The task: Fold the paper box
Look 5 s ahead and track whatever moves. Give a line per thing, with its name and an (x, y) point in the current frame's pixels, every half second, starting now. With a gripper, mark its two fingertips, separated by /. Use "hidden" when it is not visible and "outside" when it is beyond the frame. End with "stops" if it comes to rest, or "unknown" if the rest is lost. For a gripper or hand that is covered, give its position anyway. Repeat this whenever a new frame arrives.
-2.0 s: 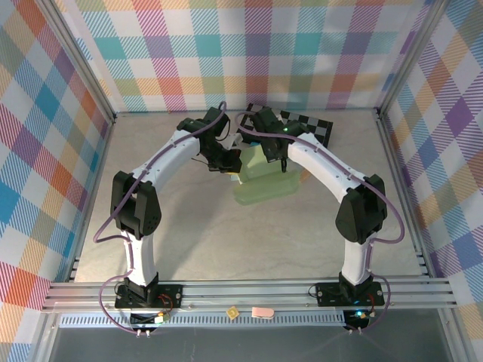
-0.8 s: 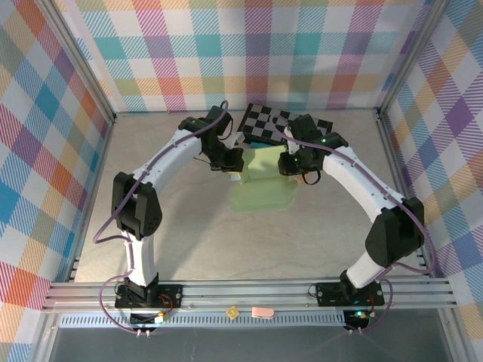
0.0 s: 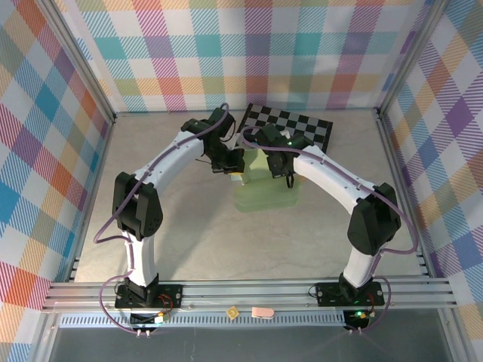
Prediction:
green paper box: (266, 179) (262, 186) (262, 193) (262, 197) (261, 196) (261, 195) (260, 195) (260, 197) (260, 199) stops
robot's left gripper: (242, 173)/(242, 173) (243, 182)/(243, 182) (244, 197)/(245, 197) (245, 194)/(248, 193) (244, 189)/(247, 188) (243, 186)/(247, 185) (244, 187)/(244, 187) (240, 187)/(247, 185) (239, 186)/(250, 184) (239, 187)/(245, 186) (240, 189)/(245, 189)
robot's right gripper: (287, 166)/(288, 165) (285, 174)/(286, 174) (285, 188)/(286, 187) (286, 191)/(287, 191) (284, 191)/(285, 191) (284, 191)/(285, 191) (283, 192)/(284, 192) (282, 194)/(283, 193) stops

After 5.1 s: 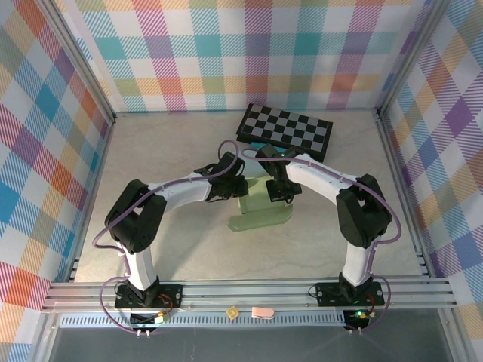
robot's left gripper: (241, 190)/(244, 190) (241, 192)/(242, 192) (241, 191)/(242, 191) (240, 195)/(244, 195) (239, 195)/(240, 195) (237, 194)/(247, 194) (234, 201)/(248, 200) (237, 205)/(244, 204) (239, 206)/(240, 206) (234, 205)/(246, 204) (233, 196)/(249, 195)

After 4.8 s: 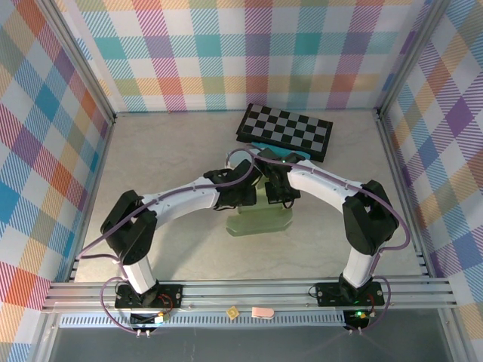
green paper box: (259, 207) (259, 200) (263, 193) (268, 200) (265, 201) (266, 202) (269, 203) (272, 204) (262, 200) (253, 200) (250, 201)
robot's left gripper: (235, 198)/(250, 197) (222, 173)/(240, 170) (215, 160)/(232, 157) (215, 168)/(231, 167) (216, 176)/(231, 175) (220, 183)/(235, 181) (237, 192)/(251, 191) (245, 190)/(246, 190) (244, 177)/(244, 177) (245, 181)/(245, 181) (248, 180)/(249, 183)
robot's right gripper: (281, 199)/(282, 198) (281, 200)/(282, 200) (281, 218)/(282, 219) (273, 224)/(273, 225) (270, 221)/(272, 228) (275, 203)/(280, 218) (276, 168)/(288, 178) (279, 172)/(291, 178) (286, 170)/(297, 176) (290, 181)/(301, 186) (289, 194)/(299, 199)

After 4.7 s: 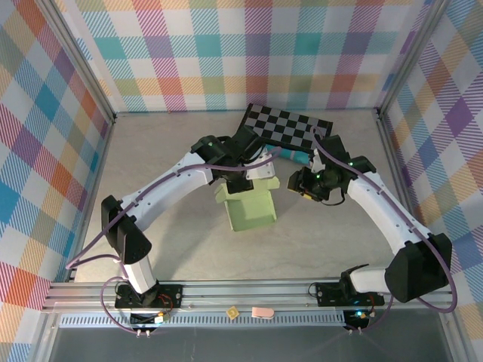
green paper box: (249, 202) (251, 200) (252, 199) (252, 199) (252, 199) (252, 198) (251, 197) (250, 196) (251, 190) (252, 185) (251, 190)
robot's left gripper: (245, 180)/(245, 180) (249, 175)/(251, 190) (230, 158)/(241, 171) (208, 196)/(222, 200) (213, 193)/(226, 197) (219, 190)/(227, 191) (224, 189)/(228, 190) (227, 184)/(232, 184) (231, 173)/(233, 173) (232, 169)/(232, 169) (232, 175)/(232, 175)
robot's right gripper: (290, 188)/(301, 193) (288, 195)/(299, 199) (287, 189)/(299, 191) (279, 182)/(292, 183) (276, 181)/(286, 181) (273, 181)/(279, 180) (271, 182)/(276, 182) (271, 184)/(271, 184) (273, 177)/(273, 177) (271, 175)/(271, 175) (272, 180)/(272, 180)

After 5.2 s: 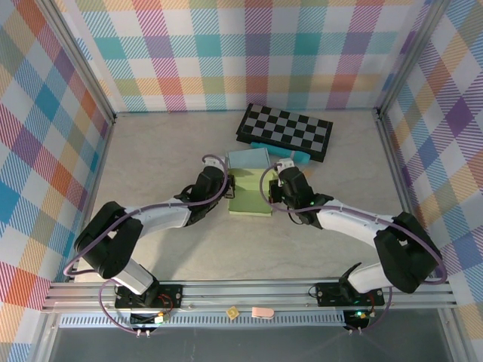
green paper box: (251, 192) (252, 196) (253, 198) (258, 204) (268, 206) (274, 208) (276, 209) (278, 207) (278, 206) (278, 208) (277, 212)
robot's left gripper: (232, 178)/(232, 178) (232, 183)/(232, 183) (233, 190)/(234, 190) (241, 194)/(241, 194) (246, 193)/(247, 193) (252, 195)/(253, 196) (255, 197)/(256, 197) (255, 197)/(256, 197) (245, 210)/(258, 213) (229, 203)/(243, 202) (230, 191)/(245, 188)
robot's right gripper: (272, 183)/(272, 183) (272, 185)/(273, 185) (273, 190)/(274, 190) (273, 199)/(284, 197) (282, 214)/(298, 217) (278, 183)/(290, 196) (270, 185)/(276, 201) (274, 193)/(275, 198) (278, 206)/(278, 207) (280, 205)/(283, 218) (283, 195)/(292, 214)

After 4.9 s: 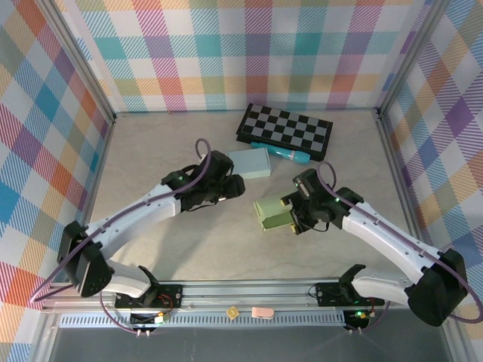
robot's left gripper: (225, 190)/(240, 187) (234, 197)/(248, 193) (242, 210)/(255, 201) (254, 218)/(266, 208) (256, 222)/(267, 213) (257, 219)/(265, 214) (256, 219)/(262, 215) (255, 218)/(260, 215) (254, 217)/(257, 215) stops
robot's right gripper: (285, 205)/(292, 223) (292, 169)/(306, 183) (294, 179)/(310, 185) (299, 194)/(316, 199) (300, 205)/(314, 209) (301, 208)/(315, 212) (299, 204)/(314, 208) (295, 202)/(306, 205) (294, 206)/(301, 208) (294, 206)/(298, 207) (292, 204)/(297, 205)

